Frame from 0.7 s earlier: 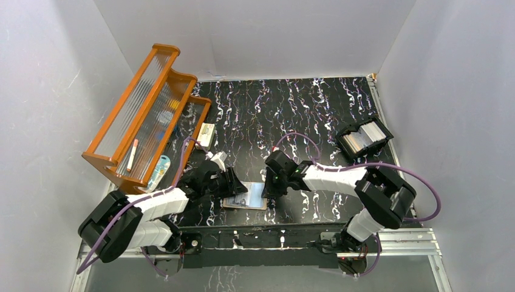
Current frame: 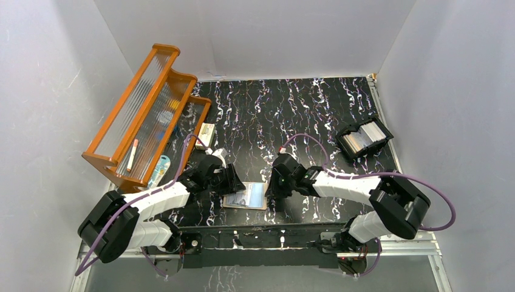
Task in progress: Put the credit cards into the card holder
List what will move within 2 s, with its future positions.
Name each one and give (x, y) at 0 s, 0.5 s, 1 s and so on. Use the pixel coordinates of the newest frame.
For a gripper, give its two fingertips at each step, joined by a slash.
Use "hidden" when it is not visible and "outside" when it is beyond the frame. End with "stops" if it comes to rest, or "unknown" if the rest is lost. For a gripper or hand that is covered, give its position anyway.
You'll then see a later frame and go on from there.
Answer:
robot's left gripper: (235, 189)/(244, 187) (237, 192)/(245, 190) (242, 194)/(250, 193) (248, 193)/(253, 192) (254, 193)/(259, 192)
robot's right gripper: (266, 195)/(268, 195) (263, 197)/(264, 197) (261, 196)/(263, 197) (263, 196)/(266, 196) (273, 191)/(278, 192)

